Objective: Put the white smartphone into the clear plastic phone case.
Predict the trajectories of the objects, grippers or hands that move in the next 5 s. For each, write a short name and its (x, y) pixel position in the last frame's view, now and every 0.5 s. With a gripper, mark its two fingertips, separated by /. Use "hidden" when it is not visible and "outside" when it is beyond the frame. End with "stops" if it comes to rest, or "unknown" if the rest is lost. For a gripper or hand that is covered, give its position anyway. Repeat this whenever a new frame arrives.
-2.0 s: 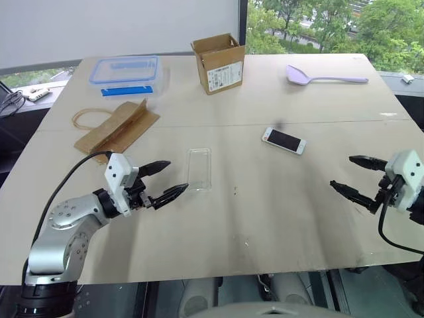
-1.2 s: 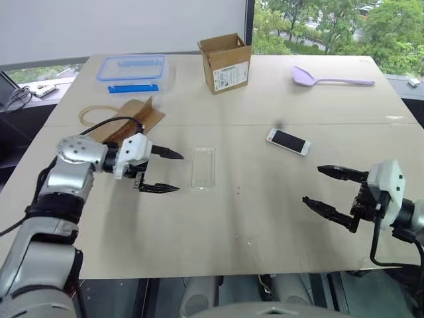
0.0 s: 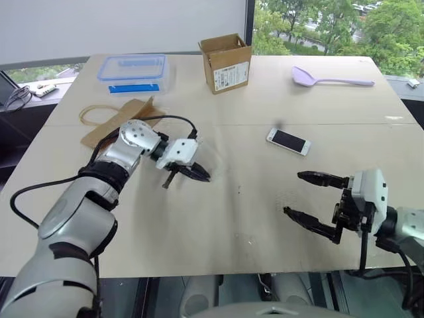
clear plastic phone case: (205, 163) (227, 160) (244, 163) stops
left gripper: (211, 177)/(209, 181) (240, 171)/(238, 174) (266, 159)/(274, 181) (252, 144)/(258, 148) (237, 130)/(241, 116) (227, 134)/(227, 106) (233, 161)/(229, 133) (234, 174)/(226, 147) (233, 177)/(224, 152) (236, 180)/(231, 158) (240, 177)/(240, 166)
right gripper: (297, 174)/(284, 209) (297, 167)/(281, 201) (299, 168)/(281, 199) (294, 168)/(279, 199) (289, 168)/(276, 200) (283, 176)/(272, 209) (299, 176)/(283, 204) (298, 168)/(279, 195) (292, 161)/(271, 185) (288, 162)/(268, 186) (287, 165)/(266, 188)

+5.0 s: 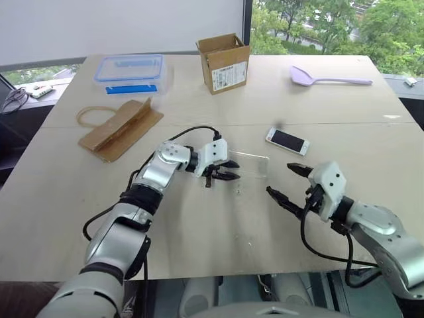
clear plastic phone case: (246, 164) (247, 171) (247, 178) (248, 183) stops
white smartphone: (288, 141) (286, 141) (284, 141) (284, 141) (284, 142) (284, 144) (283, 147) (283, 151) (282, 155) (255, 172) (259, 181)
left gripper: (240, 177)/(240, 166) (238, 184)/(233, 168) (235, 190)/(227, 169) (230, 196)/(218, 171) (223, 200)/(211, 176) (216, 205)/(203, 182) (216, 203)/(203, 179) (215, 201)/(201, 178) (214, 199)/(199, 177) (212, 200)/(198, 178) (213, 203)/(198, 181)
right gripper: (287, 165)/(266, 188) (288, 151)/(270, 173) (289, 137)/(273, 157) (285, 134)/(272, 150) (264, 153)/(258, 163) (244, 172)/(243, 176) (258, 152)/(255, 164) (271, 150)/(266, 164) (283, 148)/(277, 164) (253, 161)/(254, 185) (256, 169)/(259, 193)

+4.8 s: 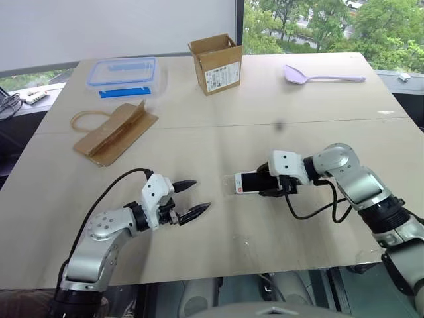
clear plastic phone case: (248, 183) (248, 183) (248, 183) (248, 183) (248, 183) (249, 184) (252, 183) (248, 183) (241, 189) stops
white smartphone: (260, 181) (258, 180) (258, 180) (258, 180) (260, 180) (262, 180) (252, 181) (248, 182) (242, 187) stops
left gripper: (211, 203)/(197, 182) (215, 202)/(200, 180) (218, 202)/(203, 179) (218, 202)/(204, 179) (219, 198)/(208, 181) (218, 194)/(217, 191) (227, 184)/(226, 182) (223, 184)/(221, 182) (216, 180)/(215, 178) (220, 183)/(219, 181) (218, 184)/(217, 182)
right gripper: (257, 170)/(258, 193) (255, 169)/(259, 193) (253, 162)/(256, 189) (244, 175)/(245, 188) (249, 172)/(249, 176) (291, 162)/(291, 165) (276, 178)/(276, 180) (272, 179)/(272, 182) (271, 188)/(271, 191) (273, 184)/(272, 186) (270, 186)/(269, 188)

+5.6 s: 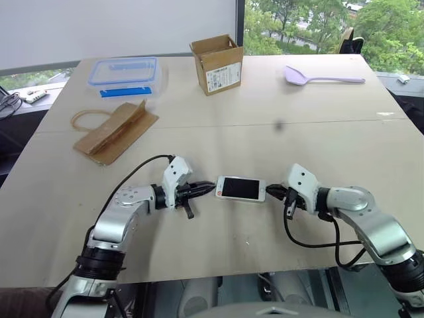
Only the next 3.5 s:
left gripper: (216, 185)/(215, 184) (214, 185)/(213, 183) (233, 187)/(231, 184) (233, 184)/(231, 182) (233, 188)/(231, 186) (233, 192)/(231, 189) (228, 184)/(224, 178) (221, 176)/(209, 163)
right gripper: (266, 188)/(266, 190) (264, 185)/(263, 187) (266, 183)/(266, 185) (250, 190)/(250, 193) (249, 188)/(249, 191) (247, 187)/(247, 189) (261, 183)/(257, 190) (292, 177)/(279, 197)

